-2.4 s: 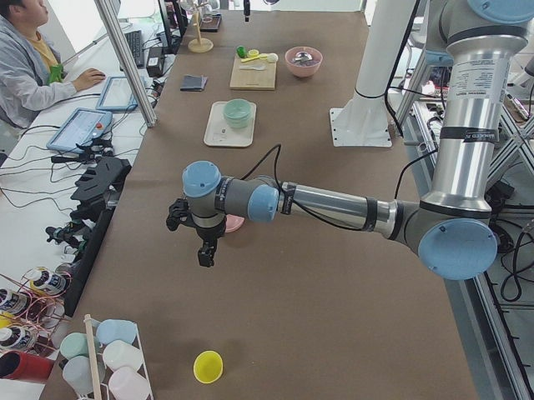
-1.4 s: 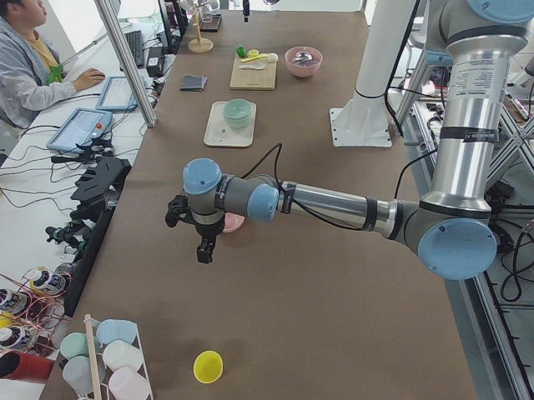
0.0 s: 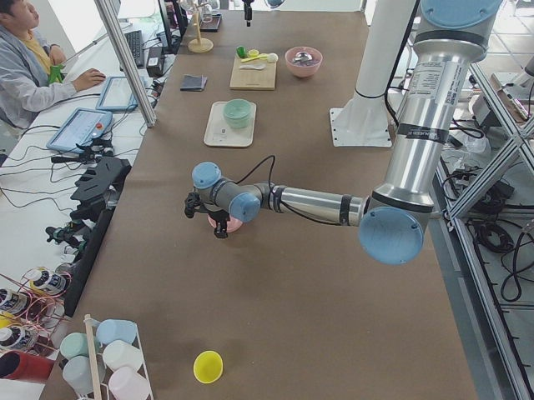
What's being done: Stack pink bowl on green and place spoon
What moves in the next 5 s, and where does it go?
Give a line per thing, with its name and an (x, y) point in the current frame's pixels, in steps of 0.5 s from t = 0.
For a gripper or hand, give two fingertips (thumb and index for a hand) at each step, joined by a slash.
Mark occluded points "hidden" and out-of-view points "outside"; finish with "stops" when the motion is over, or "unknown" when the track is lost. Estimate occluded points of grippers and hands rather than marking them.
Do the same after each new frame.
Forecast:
small pink bowl: (225, 219) (221, 193) (217, 167) (225, 133) (236, 101) (239, 100) (237, 107) (237, 108) (237, 108) (237, 108) hidden
person's left hand: (55, 61)/(61, 63) (89, 50)/(96, 51) (122, 40)/(130, 39) (130, 38)/(139, 36) (130, 38)/(139, 36) (131, 38)/(140, 37) (128, 35)/(137, 34) (116, 42)/(123, 45) (96, 44)/(102, 49) (67, 39)/(73, 42) outside
robot's left gripper: (225, 237)/(228, 219) (227, 233)/(228, 224) (220, 193)/(221, 192) (227, 126)/(227, 125) (238, 113)/(238, 112) (241, 112)/(241, 111) (239, 115)/(239, 110) (238, 121)/(239, 106) (240, 124)/(240, 108) stops
robot's right gripper: (249, 26)/(247, 19) (249, 27)/(247, 20) (247, 31)/(245, 25) (245, 46)/(245, 39) (248, 54)/(248, 47) (249, 55)/(248, 48) (250, 58)/(250, 50) (253, 64)/(253, 56) (253, 70)/(253, 64) (252, 70)/(252, 67) (250, 69)/(250, 68)

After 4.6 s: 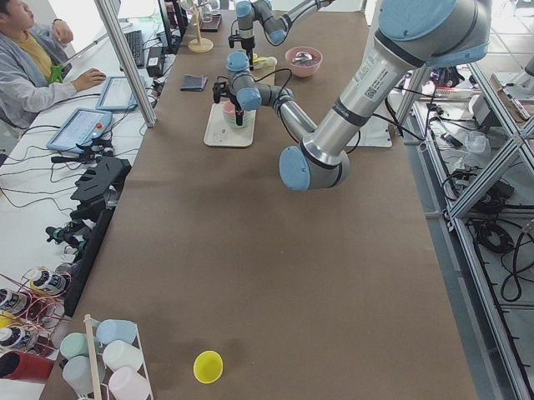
white spoon: (250, 70) (242, 69) (234, 69) (233, 78) (232, 87) (230, 96) (227, 106) stops
person's right hand: (97, 72)/(106, 76) (97, 72)/(106, 76) (95, 72)/(105, 75) (68, 56)/(75, 54) (41, 40)/(45, 34) (19, 26)/(23, 18) (13, 23)/(22, 16) (13, 23)/(24, 15) (12, 23)/(21, 18) (13, 24)/(22, 18) (17, 23)/(28, 15)
robot's left gripper: (240, 125)/(240, 109) (240, 125)/(241, 109) (238, 140)/(240, 123) (231, 168)/(236, 149) (230, 171)/(235, 152) (229, 177)/(234, 158) (221, 199)/(229, 180) (214, 232)/(226, 209) (229, 258)/(239, 233) (228, 264)/(237, 238) (225, 259)/(234, 234)
robot's right gripper: (252, 70)/(252, 68) (250, 68)/(250, 67) (240, 72)/(240, 71) (233, 95)/(233, 95) (230, 105)/(231, 104) (233, 82)/(237, 78) (238, 42)/(239, 36) (243, 25)/(240, 18) (243, 18)/(240, 12) (238, 12)/(237, 6) (237, 10)/(235, 4)

